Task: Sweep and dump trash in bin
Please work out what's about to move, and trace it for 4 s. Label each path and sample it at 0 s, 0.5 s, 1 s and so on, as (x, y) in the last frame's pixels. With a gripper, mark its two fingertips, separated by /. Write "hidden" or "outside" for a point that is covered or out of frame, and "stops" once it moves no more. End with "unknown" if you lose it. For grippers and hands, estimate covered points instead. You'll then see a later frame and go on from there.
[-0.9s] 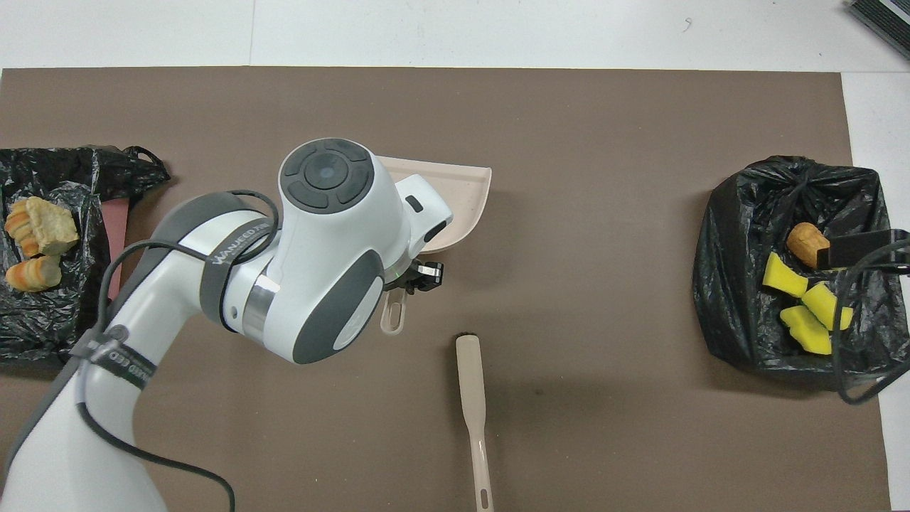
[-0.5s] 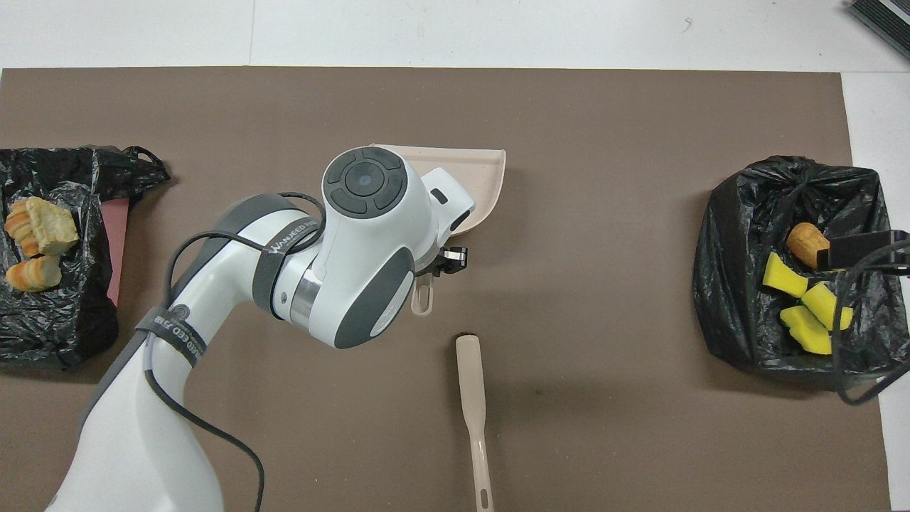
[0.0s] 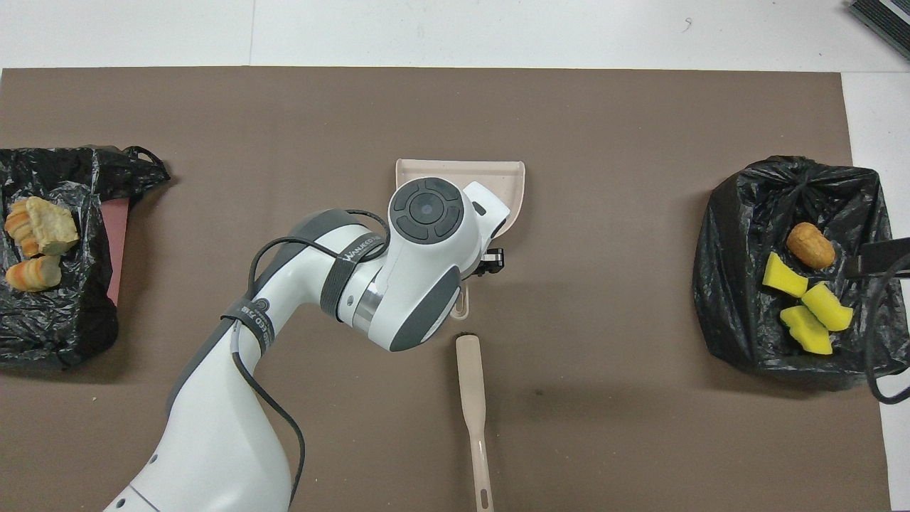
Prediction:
robot's left gripper: (477, 269)/(443, 270) (440, 231)/(383, 239) (314, 196)/(254, 203) (191, 200)/(130, 199) (126, 213)/(59, 212) (80, 241)/(0, 238) (74, 252)/outside (77, 254)/outside (86, 265)/(5, 256)

